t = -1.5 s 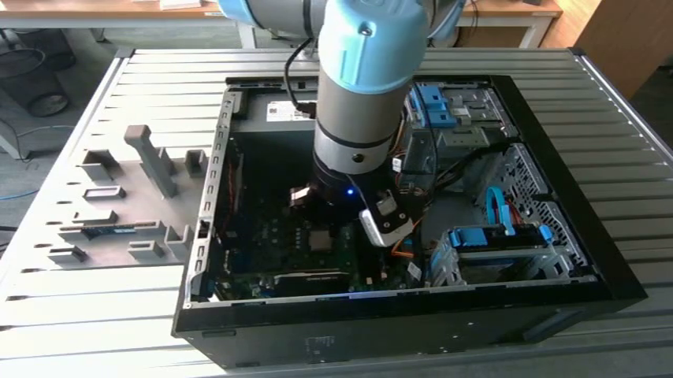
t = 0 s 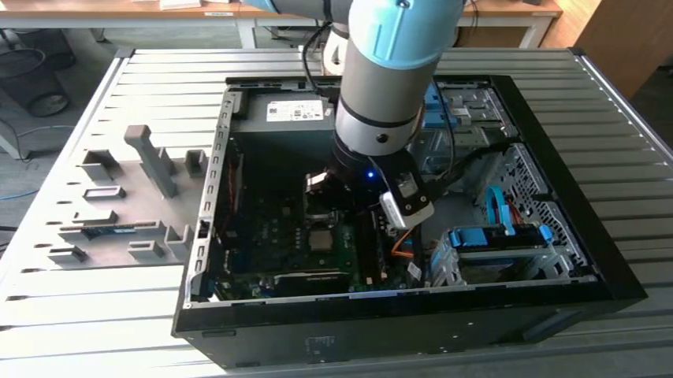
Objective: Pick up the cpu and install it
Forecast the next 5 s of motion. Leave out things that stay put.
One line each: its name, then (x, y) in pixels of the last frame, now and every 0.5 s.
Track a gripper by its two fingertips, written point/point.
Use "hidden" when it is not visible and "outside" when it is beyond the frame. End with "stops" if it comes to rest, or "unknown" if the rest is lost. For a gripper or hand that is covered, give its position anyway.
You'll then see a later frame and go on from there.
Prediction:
gripper: (349, 220)/(349, 220) (349, 213)/(349, 213) (350, 210)/(350, 210) (350, 211)/(350, 211) (350, 211)/(350, 211) (350, 212)/(350, 212) (349, 207)/(349, 207) (348, 199)/(348, 199) (347, 201)/(346, 201) stops

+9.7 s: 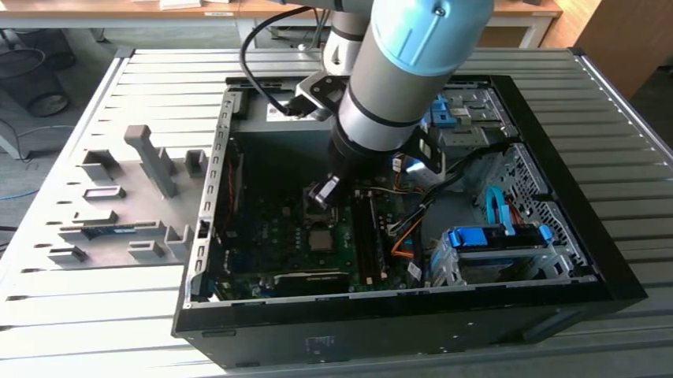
gripper: (337, 201)/(337, 201) (343, 203)/(343, 203) (343, 203)/(343, 203) (345, 203)/(345, 203) (347, 200)/(346, 200) (346, 195)/(346, 195) (347, 195)/(347, 195) (348, 193)/(348, 193) (347, 188)/(347, 188) (347, 186)/(347, 186) (346, 181)/(346, 182)

